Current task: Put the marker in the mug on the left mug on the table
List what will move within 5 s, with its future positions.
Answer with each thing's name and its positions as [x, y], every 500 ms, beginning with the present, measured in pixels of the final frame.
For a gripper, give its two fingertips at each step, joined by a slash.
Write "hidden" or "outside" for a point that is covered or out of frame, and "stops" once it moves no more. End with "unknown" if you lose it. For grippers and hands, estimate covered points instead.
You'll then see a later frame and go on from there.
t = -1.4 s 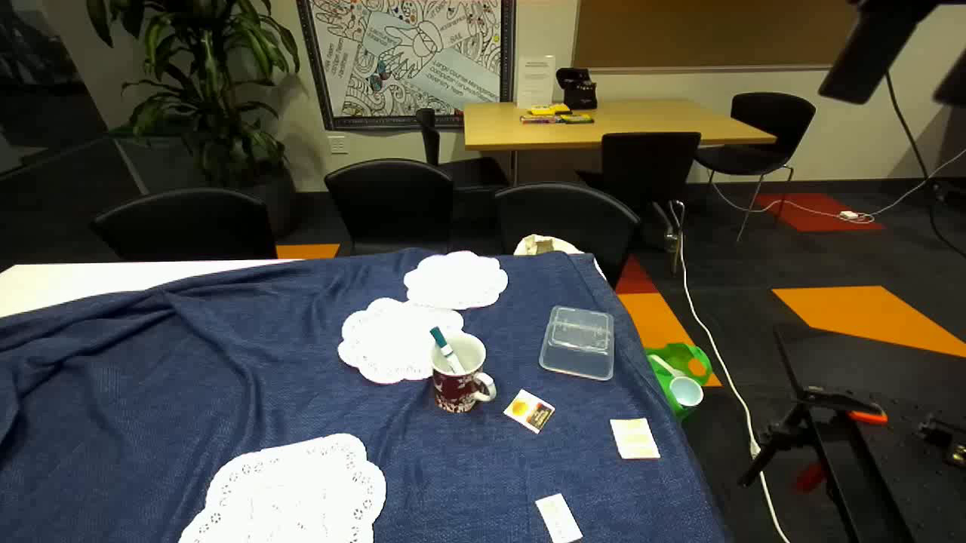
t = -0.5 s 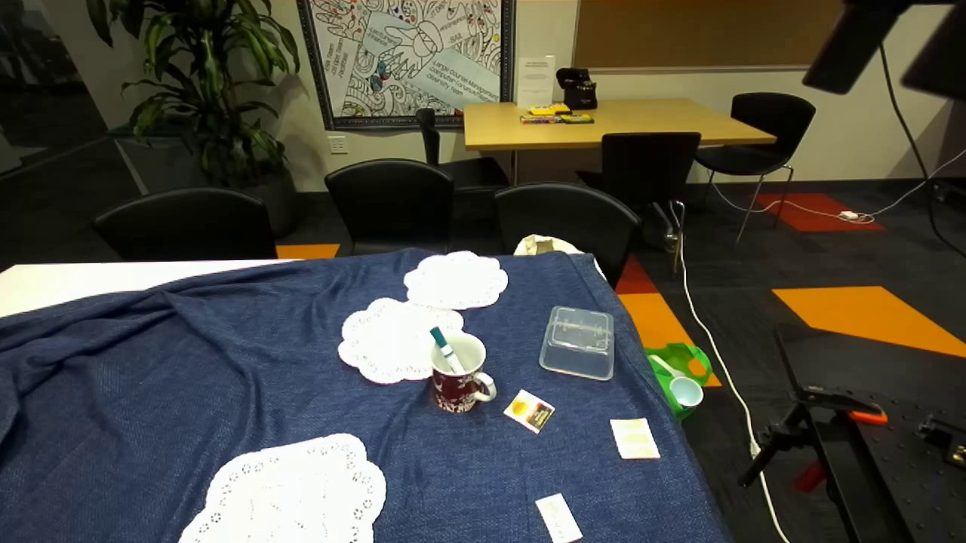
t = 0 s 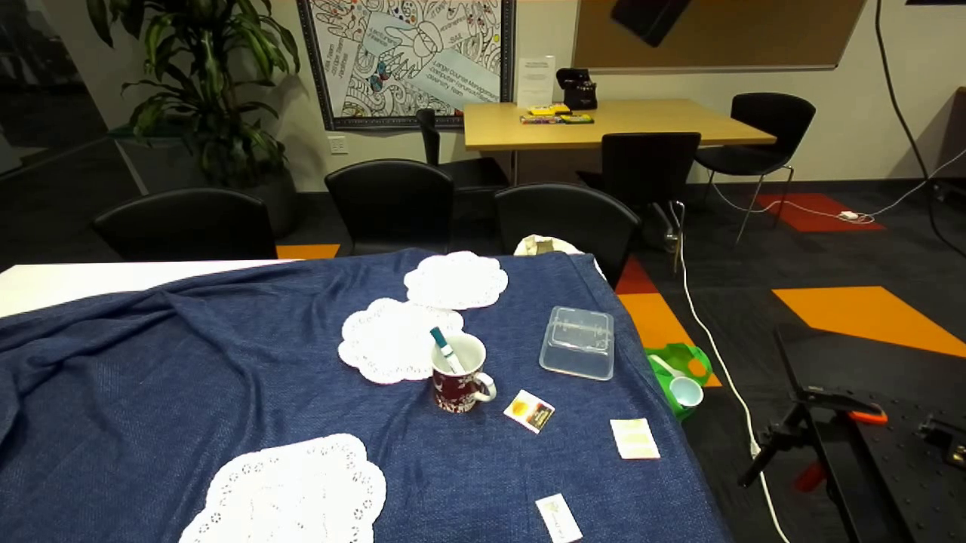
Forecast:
gripper: [637, 36]/[621, 25] [538, 142]/[495, 164] [540, 203]/[495, 231] [545, 253]/[505, 284] [541, 260]/[502, 292] [521, 281]/[489, 320] [492, 303]/[462, 342] [480, 330]/[461, 353] [477, 340]/[459, 360] [473, 347]/[456, 362] [465, 349]/[450, 362]

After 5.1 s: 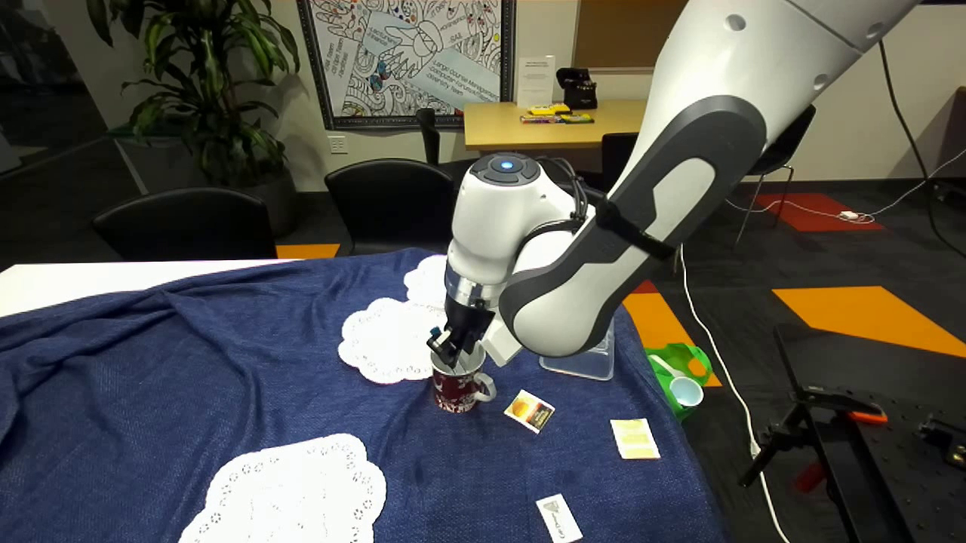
green and white marker: [453, 360] [452, 360] [451, 360] [450, 354] [446, 328] [453, 358] [463, 408] [472, 452] [480, 481] [466, 492] [466, 492]
gripper: [465, 348]/[449, 361] [459, 347]/[444, 360] [450, 353]/[442, 360] [448, 341]/[441, 348] [447, 313]/[439, 320] [438, 325]/[429, 334] [446, 395]/[440, 408] [467, 441]/[463, 456] [474, 468]/[470, 483] [471, 445]/[458, 497] [459, 398]/[436, 466]

